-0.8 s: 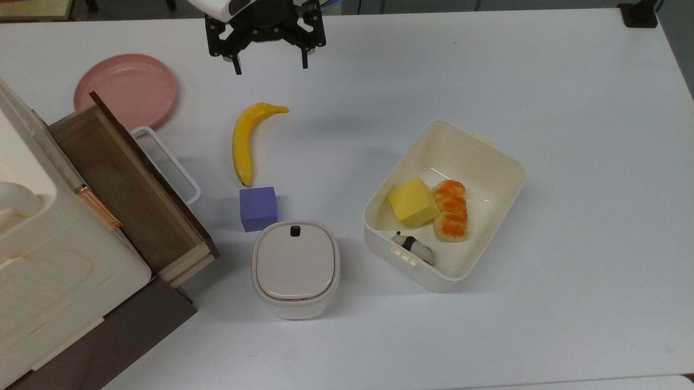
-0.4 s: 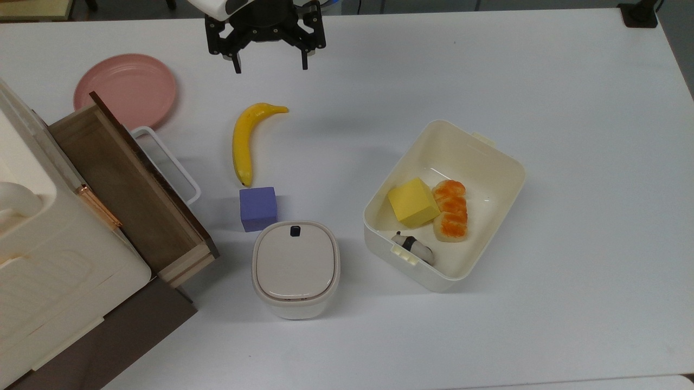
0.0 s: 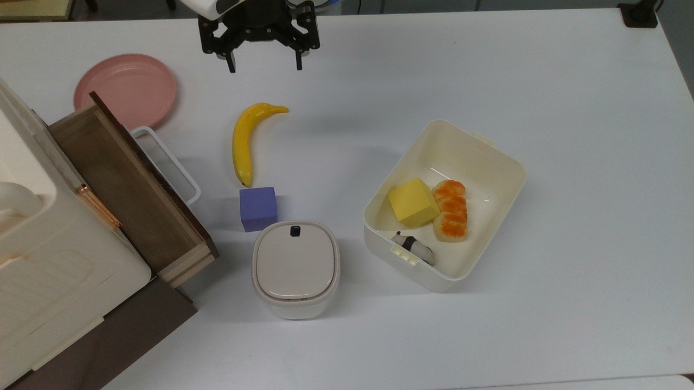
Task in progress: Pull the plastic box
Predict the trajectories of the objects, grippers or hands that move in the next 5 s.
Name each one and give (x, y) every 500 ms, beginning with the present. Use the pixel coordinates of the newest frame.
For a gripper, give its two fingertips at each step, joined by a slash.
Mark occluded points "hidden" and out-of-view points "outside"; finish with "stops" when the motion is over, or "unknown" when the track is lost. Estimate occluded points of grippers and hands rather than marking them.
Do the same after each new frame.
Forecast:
gripper: (236, 68)/(296, 66) (236, 68)/(296, 66) (233, 65)/(294, 63) (231, 59)/(293, 57) (231, 56)/(293, 54) (231, 60)/(293, 59) (228, 63)/(289, 62) (228, 64)/(289, 62) (225, 63)/(286, 62) (222, 65)/(283, 64) (210, 108)/(270, 109)

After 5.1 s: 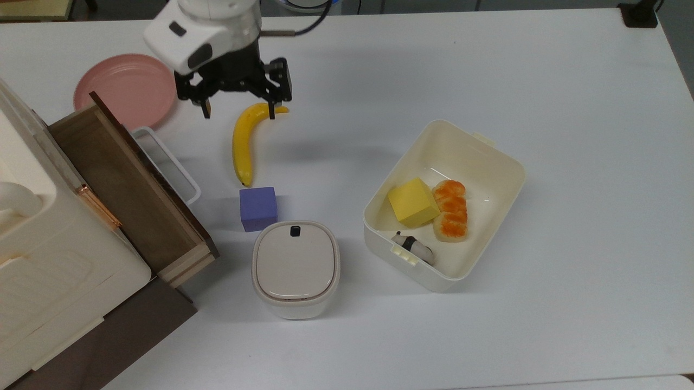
cream plastic box: (444, 206) (444, 206) (444, 206) (444, 206) (444, 206) (444, 206) (444, 206) (444, 206) (443, 206) (421, 195) (415, 190)
yellow cube: (414, 203) (414, 203) (414, 203) (414, 203) (414, 203) (414, 203) (414, 203) (414, 203) (414, 203) (395, 192) (388, 187)
orange bread roll: (451, 210) (451, 210) (451, 210) (451, 210) (451, 210) (451, 210) (451, 210) (451, 210) (451, 210) (432, 201) (425, 195)
black and white toy animal: (414, 248) (414, 248) (414, 248) (414, 248) (414, 248) (414, 248) (414, 248) (414, 248) (414, 248) (396, 238) (391, 233)
gripper: (211, 114)/(269, 114) (222, 140)/(277, 139) (241, 189)/(291, 186) (242, 205)/(291, 202) (245, 206)/(295, 202) (289, 197)/(342, 188) (376, 202)/(426, 183) (413, 210)/(453, 187) (399, 202)/(429, 172) (366, 182)/(395, 148) (368, 164)/(402, 130)

